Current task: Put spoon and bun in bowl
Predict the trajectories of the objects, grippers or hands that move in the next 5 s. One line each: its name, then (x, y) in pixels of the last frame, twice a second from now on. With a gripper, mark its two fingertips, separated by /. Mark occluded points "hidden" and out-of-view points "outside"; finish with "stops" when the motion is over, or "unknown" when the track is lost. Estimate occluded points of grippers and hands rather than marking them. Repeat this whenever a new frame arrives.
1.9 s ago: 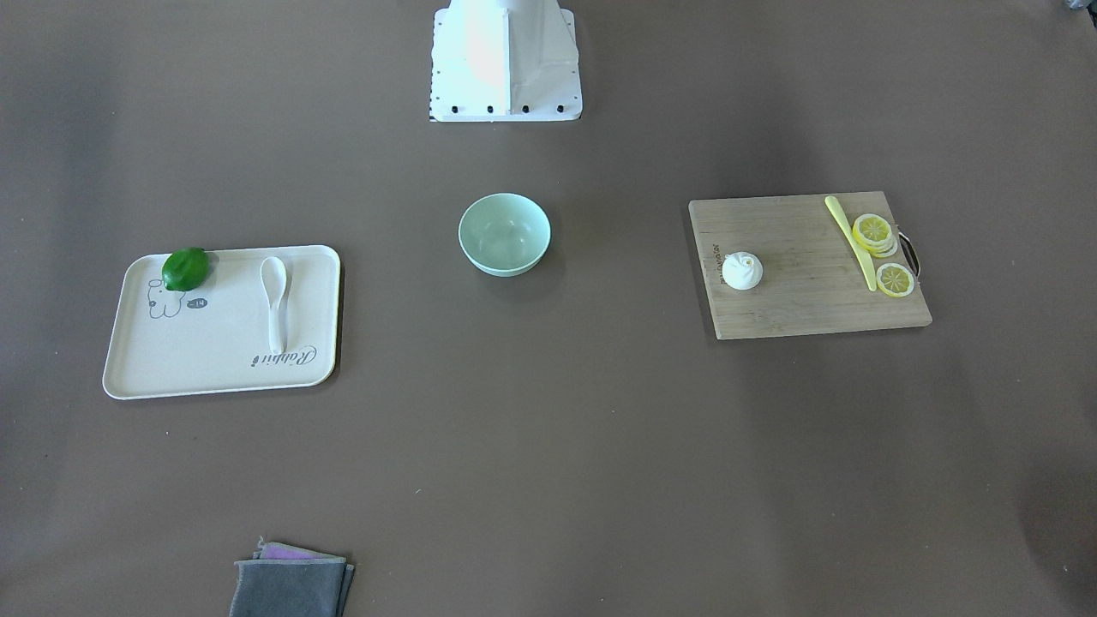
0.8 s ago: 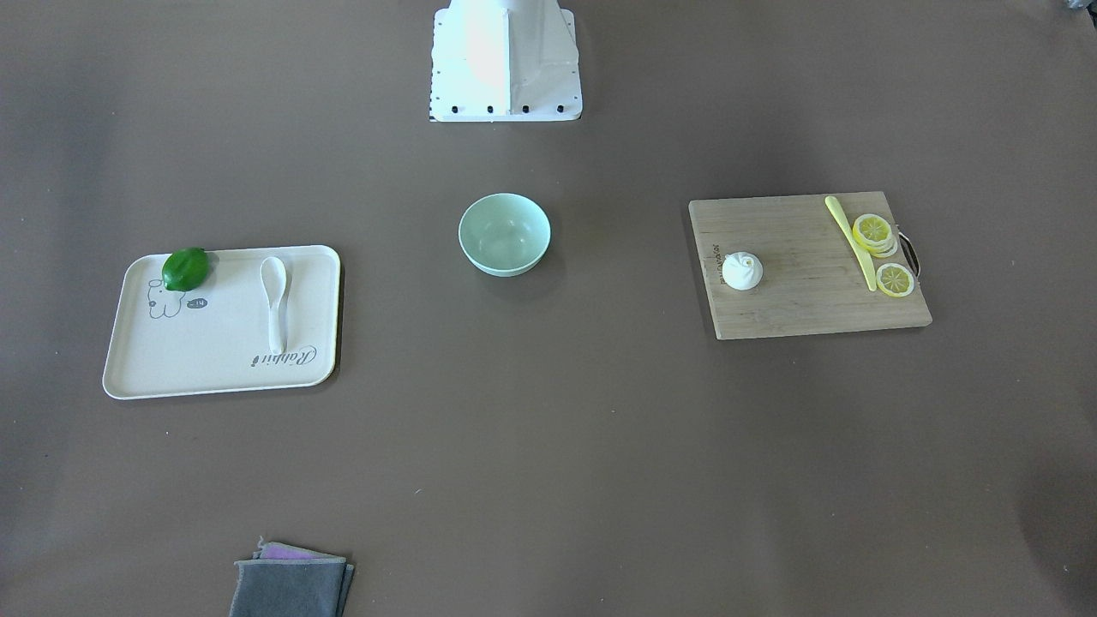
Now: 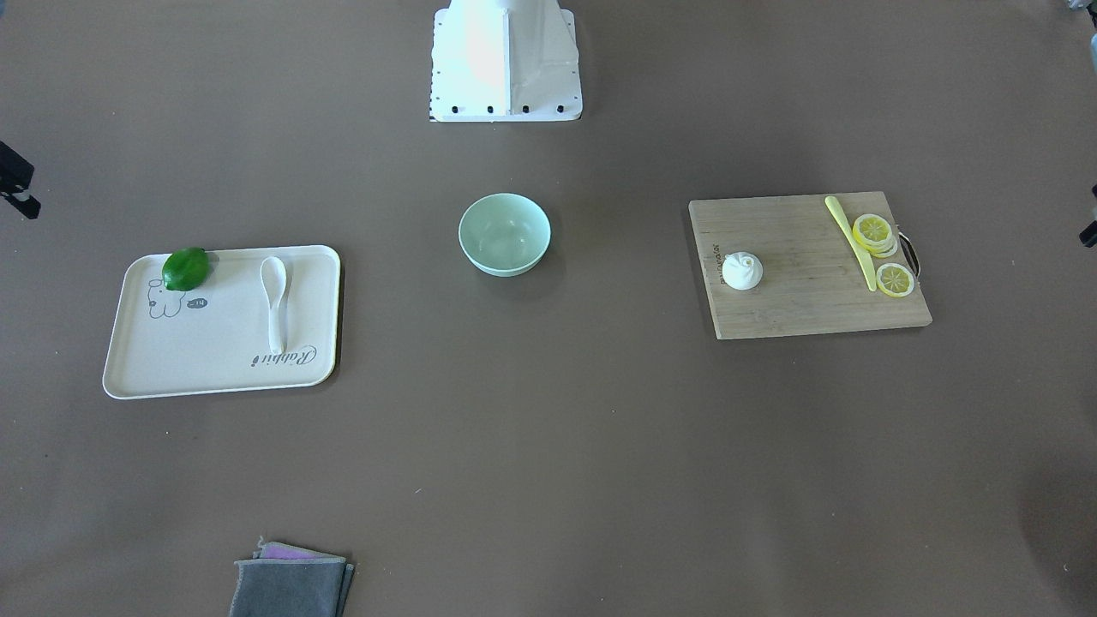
white ceramic spoon: (274, 300) (274, 300) (274, 300) (274, 300) (274, 300) (288, 297) (324, 290) (390, 269) (475, 237) (487, 230) (487, 240)
robot's left gripper: outside/(1088, 237) outside/(1029, 245) outside/(1026, 245) stops
robot's right gripper: (35, 217)/outside (195, 262)/(124, 270) (288, 283)/(226, 292) (301, 300)/(256, 306) (295, 316)/(264, 320) (292, 324)/(278, 326) (315, 321)/(303, 321) (408, 295)/(398, 292) (473, 256)/(465, 251) (488, 243)/(472, 234) (490, 242)/(436, 221)

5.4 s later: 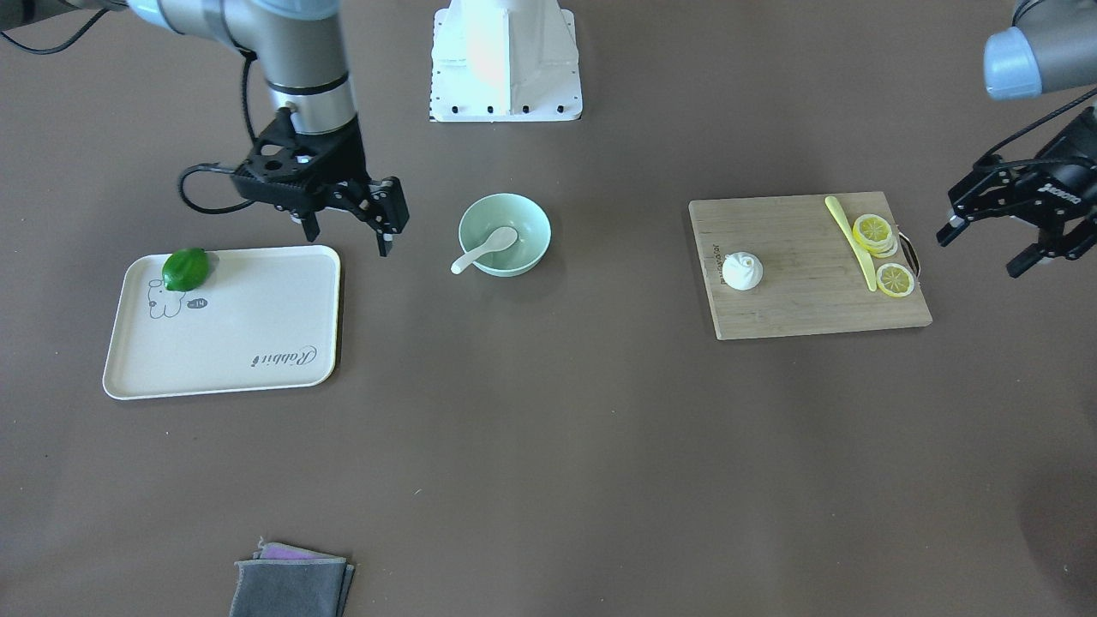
white steamed bun: (742, 271) (742, 271) (742, 271) (741, 271) (739, 271) (699, 263) (597, 243) (553, 241) (526, 245) stops
robot's left gripper: (1003, 266)/(938, 239) (887, 269)/(826, 249) (822, 272)/(763, 256) (780, 280)/(724, 266) (765, 280)/(720, 268) (718, 271)/(705, 267) (613, 256)/(605, 253) (517, 215)/(506, 209) (525, 219)/(479, 196) (595, 254)/(539, 228) (824, 307)/(762, 274)
robot's right gripper: (385, 255)/(318, 242) (187, 258)/(108, 264) (39, 240)/outside (16, 236)/outside (15, 235)/outside (15, 235)/outside (15, 235)/outside (15, 235)/outside (17, 234)/outside outside outside

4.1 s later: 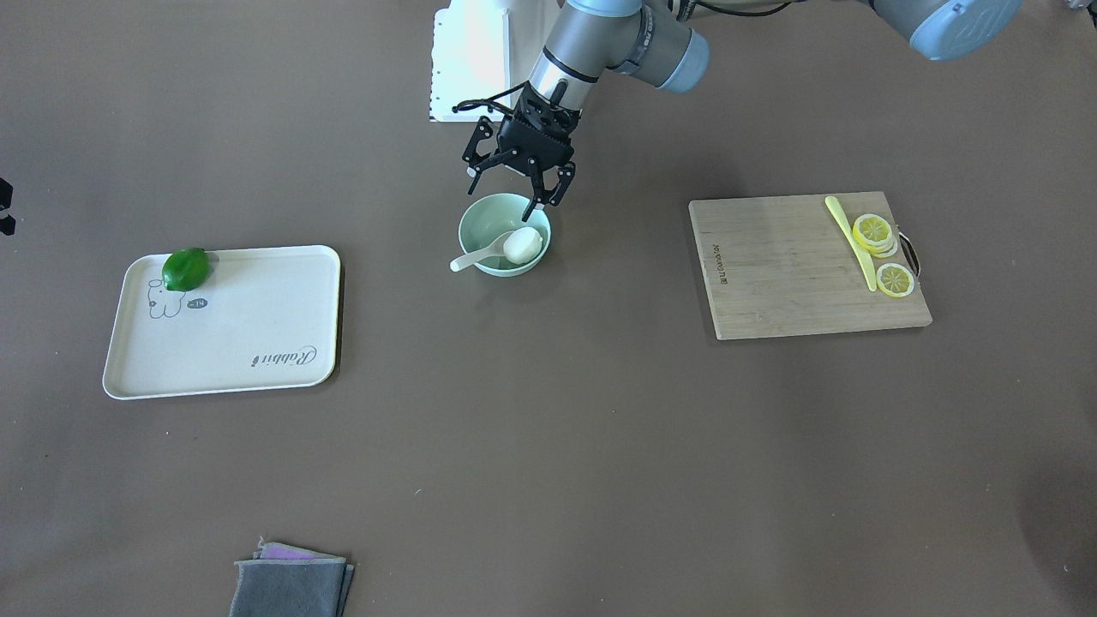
robot's left gripper: (529, 219)/(478, 194) (615, 264)/(559, 237) (863, 308)/(799, 274) outside/(1083, 242) outside outside stops
robot's right gripper: (16, 233)/outside outside outside outside outside outside outside outside outside stops

